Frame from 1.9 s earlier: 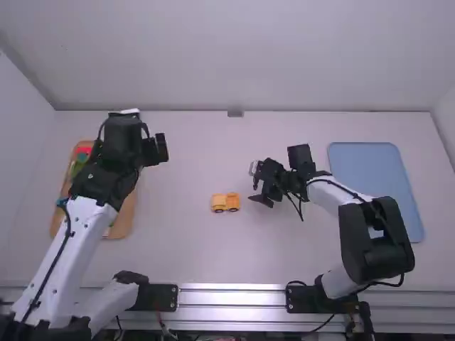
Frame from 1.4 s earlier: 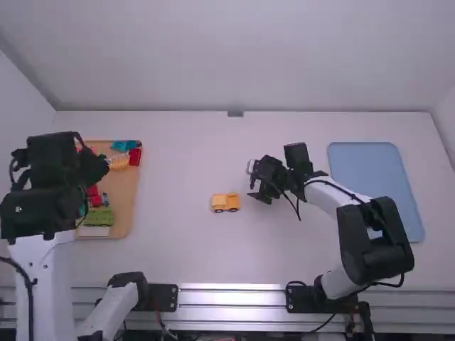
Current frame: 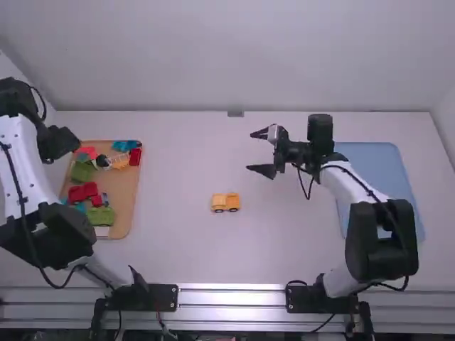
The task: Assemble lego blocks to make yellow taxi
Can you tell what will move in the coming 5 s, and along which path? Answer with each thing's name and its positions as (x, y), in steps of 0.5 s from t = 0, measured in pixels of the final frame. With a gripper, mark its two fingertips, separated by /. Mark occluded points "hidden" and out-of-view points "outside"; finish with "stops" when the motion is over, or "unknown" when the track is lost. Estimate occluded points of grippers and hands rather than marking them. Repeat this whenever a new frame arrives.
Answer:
small yellow lego block: hidden (66, 216) (66, 216) hidden hidden hidden hidden (58, 203) hidden (209, 153) hidden
robot's left gripper: (38, 171)/(72, 151) (32, 211)/(62, 186) (37, 206)/(60, 198) (52, 221)/(76, 220) (53, 217)/(72, 219) (58, 218)/(76, 219) (65, 219)/(73, 219) (53, 204)/(62, 202) (111, 147)/(120, 150) (216, 159)/(221, 166) (250, 181)/(252, 189)
robot's right gripper: (247, 168)/(251, 137) (239, 165)/(243, 136) (239, 164)/(244, 135) (242, 161)/(249, 133) (241, 158)/(250, 132) (240, 161)/(247, 133) (242, 162)/(248, 134) (247, 159)/(253, 131) (248, 157)/(255, 131) (270, 159)/(286, 133) (286, 177)/(313, 157)

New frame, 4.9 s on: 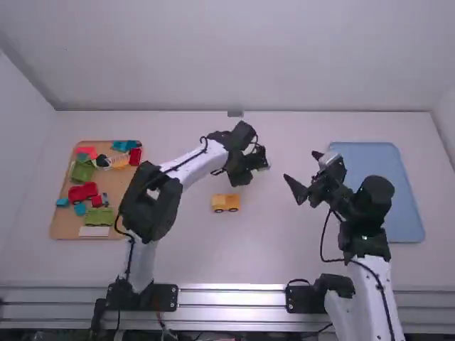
robot's left gripper: (244, 175)/(246, 182) (257, 194)/(258, 202) (256, 185)/(257, 210) (232, 160)/(240, 184) (222, 157)/(230, 185) (210, 171)/(219, 198) (210, 180)/(218, 208) (211, 178)/(219, 206) (210, 183)/(218, 210) (210, 183)/(219, 211) (210, 189)/(218, 215)
robot's right gripper: (284, 174)/(311, 152) (288, 177)/(316, 158) (287, 174)/(315, 156) (280, 173)/(301, 154) (258, 190)/(268, 165) (253, 202)/(257, 177) (259, 200)/(261, 174) (258, 203)/(259, 183) (255, 203)/(255, 189) (257, 200)/(257, 187) (254, 201)/(254, 190)

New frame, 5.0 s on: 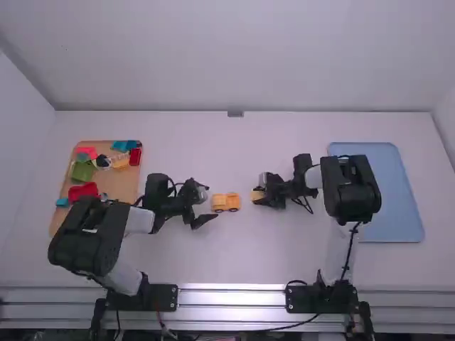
small yellow lego block: (257, 195) (256, 197) (255, 194) (242, 197) (236, 198) (230, 199) stops
robot's left gripper: (210, 189)/(218, 215) (215, 187)/(221, 212) (221, 188)/(224, 213) (227, 196)/(228, 213) stops
robot's right gripper: (254, 201)/(254, 190) (254, 200)/(254, 193) (252, 198)/(252, 191) (239, 200)/(238, 193) (231, 205)/(231, 198) (229, 204)/(229, 197) (230, 203)/(229, 196) (233, 206)/(232, 196) (236, 199)/(236, 199) (232, 200)/(232, 200) (231, 196)/(231, 196)

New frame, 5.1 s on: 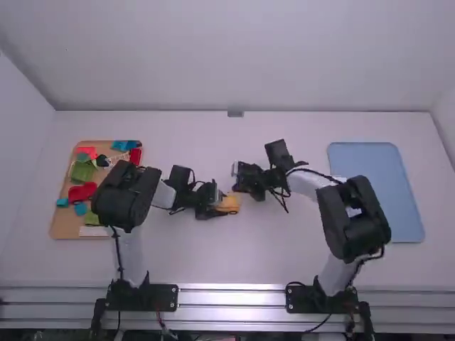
robot's left gripper: (227, 199)/(227, 213) (227, 192)/(228, 217) (205, 183)/(212, 207) (149, 165)/(178, 177) (91, 183)/(129, 170) (66, 191)/(105, 170) (33, 168)/(70, 140) (51, 149)/(84, 134) (86, 158)/(113, 153) (115, 155)/(125, 162) (111, 164)/(120, 174)
robot's right gripper: (233, 189)/(233, 188) (241, 178)/(250, 151) (237, 176)/(249, 150) (237, 164)/(250, 138) (252, 159)/(261, 127) (242, 162)/(249, 130) (245, 160)/(252, 128) stops

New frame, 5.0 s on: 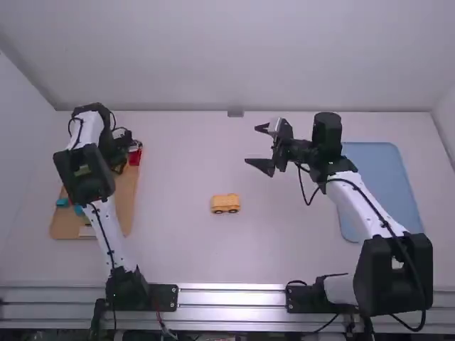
robot's left gripper: (111, 164)/(120, 174) (118, 167)/(123, 173) (119, 168)/(125, 174) (121, 171)/(127, 176) (120, 170)/(126, 174) (116, 169)/(131, 178) (116, 167)/(134, 177) (103, 164)/(123, 173) (117, 170)/(128, 176) stops

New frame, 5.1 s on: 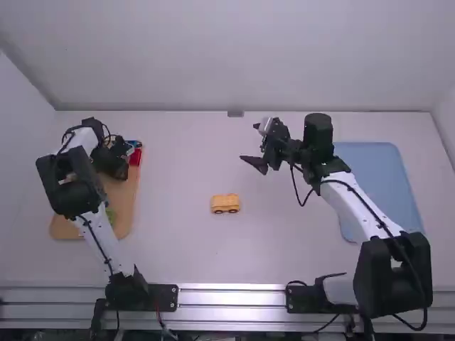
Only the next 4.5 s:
yellow lego roof piece: hidden hidden (130, 148) (134, 134) (158, 125) (192, 127) (220, 128) (225, 130) (226, 131) (232, 131)
robot's left gripper: (116, 174)/(126, 179) (118, 174)/(125, 177) (121, 168)/(125, 169) (126, 140)/(130, 142) (180, 130)/(184, 135) (211, 123)/(215, 128) (219, 130)/(224, 133) (225, 135)/(229, 138) (226, 135)/(230, 138) (216, 132)/(239, 148)
robot's right gripper: (241, 156)/(253, 127) (241, 156)/(253, 127) (241, 156)/(253, 127) (240, 154)/(253, 125) (238, 142)/(253, 120) (233, 135)/(243, 117) (218, 133)/(228, 120) (218, 132)/(228, 122) (221, 129)/(226, 124) (225, 125)/(230, 121)

